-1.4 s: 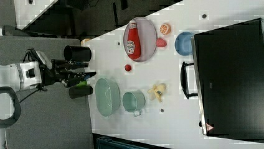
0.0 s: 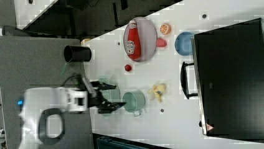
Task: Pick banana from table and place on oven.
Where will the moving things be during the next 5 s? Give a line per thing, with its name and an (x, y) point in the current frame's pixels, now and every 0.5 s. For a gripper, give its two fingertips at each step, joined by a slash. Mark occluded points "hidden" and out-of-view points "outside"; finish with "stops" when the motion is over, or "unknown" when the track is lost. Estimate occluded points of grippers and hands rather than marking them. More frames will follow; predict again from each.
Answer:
plush peeled banana: (158, 92) (158, 92) (157, 92) (152, 89) (146, 86) (135, 84) (116, 85) (145, 85) (173, 85) (200, 87) (227, 90)
black two-finger gripper: (116, 87)/(126, 103) (132, 85)/(141, 99) (146, 84)/(156, 96) (143, 83)/(151, 93) (140, 83)/(146, 89) (131, 83)/(135, 88) (110, 84)/(115, 91) (139, 84)/(143, 90) (168, 84)/(172, 90) (190, 84)/(196, 94) (212, 84)/(220, 98)

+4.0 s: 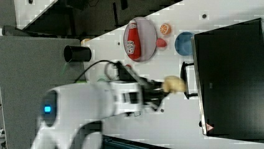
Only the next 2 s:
plush peeled banana: (173, 85) (200, 87) (227, 90) (238, 91) (238, 91)
black two-finger gripper: (168, 84)/(172, 90) (190, 84)/(196, 94) (212, 84)/(220, 98) (197, 89)/(210, 96) (130, 82)/(148, 93)

